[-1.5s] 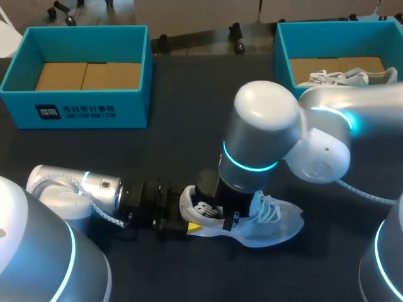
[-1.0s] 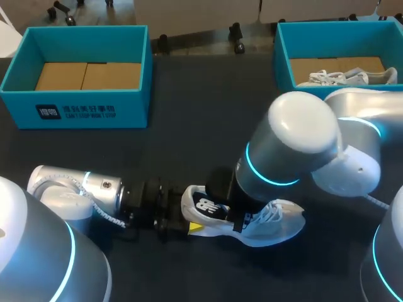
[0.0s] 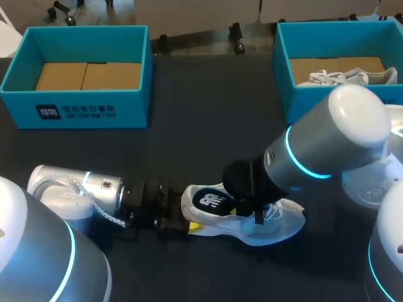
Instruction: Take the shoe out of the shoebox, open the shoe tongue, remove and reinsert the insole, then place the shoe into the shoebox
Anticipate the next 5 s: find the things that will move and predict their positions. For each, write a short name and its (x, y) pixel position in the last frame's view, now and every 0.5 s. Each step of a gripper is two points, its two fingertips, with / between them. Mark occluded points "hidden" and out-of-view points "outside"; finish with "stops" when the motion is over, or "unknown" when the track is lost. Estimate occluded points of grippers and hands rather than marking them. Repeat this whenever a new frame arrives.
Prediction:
robot's right gripper: (234, 212)/(234, 203) (234, 212)/(233, 192) (228, 195)/(227, 181) (219, 185)/(218, 183) (214, 182)/(213, 181) (221, 183)/(218, 174) (216, 181)/(212, 173) (212, 185)/(208, 181) (209, 186)/(209, 186) (218, 173)/(218, 173) (224, 164)/(221, 159)

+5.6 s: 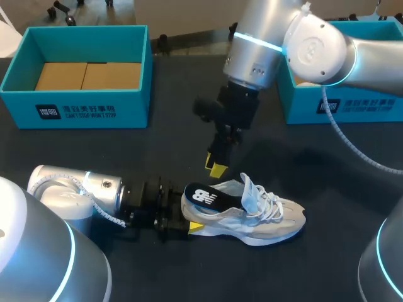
robot's right gripper: (214, 178)/(210, 171) (211, 190)/(207, 183) (210, 194)/(207, 187) (209, 199)/(206, 193) (207, 202)/(207, 202) (217, 188)/(217, 188) (227, 174)/(225, 172) (225, 170)/(219, 165) (218, 180)/(212, 175) (216, 185)/(210, 182) (215, 189)/(208, 187)

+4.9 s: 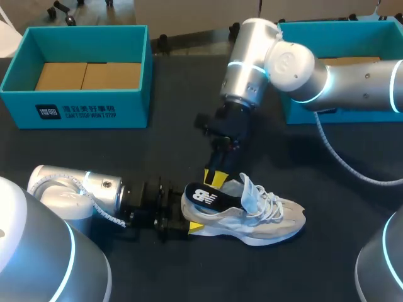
black insole with white logo: (238, 210) (238, 210) (238, 210) (238, 210) (238, 210) (238, 210) (238, 210) (235, 208) (232, 206) stops
robot's right gripper: (216, 188)/(209, 186) (214, 191)/(208, 190) (212, 189)/(206, 188) (211, 190)/(205, 189) (209, 195)/(203, 193) (208, 199)/(202, 198) (212, 202)/(205, 200) (207, 200)/(206, 200) (204, 196)/(201, 195) (210, 197)/(204, 196) (211, 203)/(206, 202)

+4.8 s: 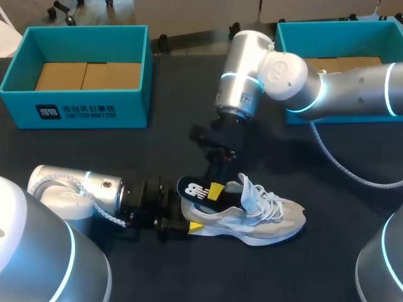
black insole with white logo: (231, 206) (231, 206) (223, 196) (219, 190) (207, 170) (200, 146) (198, 133) (202, 119) (211, 116) (230, 111) (245, 108)
robot's right gripper: (212, 201)/(206, 199) (208, 204)/(207, 204) (202, 188)/(202, 188) (201, 181)/(201, 180) (180, 157)/(179, 156) (181, 138)/(181, 137) (173, 122)/(173, 121) (183, 100)/(182, 99) (188, 99)/(188, 98) (214, 85)/(213, 84) (233, 88)/(232, 88)

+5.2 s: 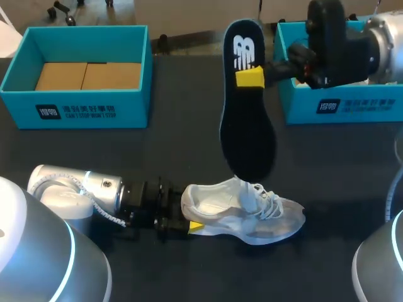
black insole with white logo: (247, 106) (269, 102) (274, 104) stops
robot's left gripper: (205, 199)/(204, 224) (205, 199)/(204, 224) (205, 199)/(204, 224) (205, 199)/(204, 224) (203, 197)/(200, 225) (195, 194)/(188, 222) (182, 185)/(169, 213) (187, 183)/(173, 212) (188, 180)/(173, 209) (192, 180)/(179, 209) (197, 177)/(184, 207)
robot's right gripper: (237, 79)/(236, 78) (260, 72)/(259, 71) (263, 72)/(263, 71) stops

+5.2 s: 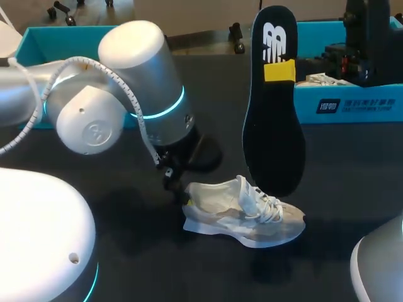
white and beige sneaker: (242, 215) (242, 215) (242, 215) (242, 215) (243, 214) (242, 213) (229, 210) (213, 209) (202, 216) (192, 228) (190, 238)
robot's left gripper: (204, 172)/(191, 202) (222, 168)/(211, 198) (234, 172)/(227, 199) (234, 180)/(230, 197) (231, 188)/(230, 194) (232, 187)/(231, 189) (220, 184)/(218, 186) (214, 181)/(212, 183) (209, 190)/(207, 191) (204, 201)/(202, 201) (206, 212)/(204, 212)

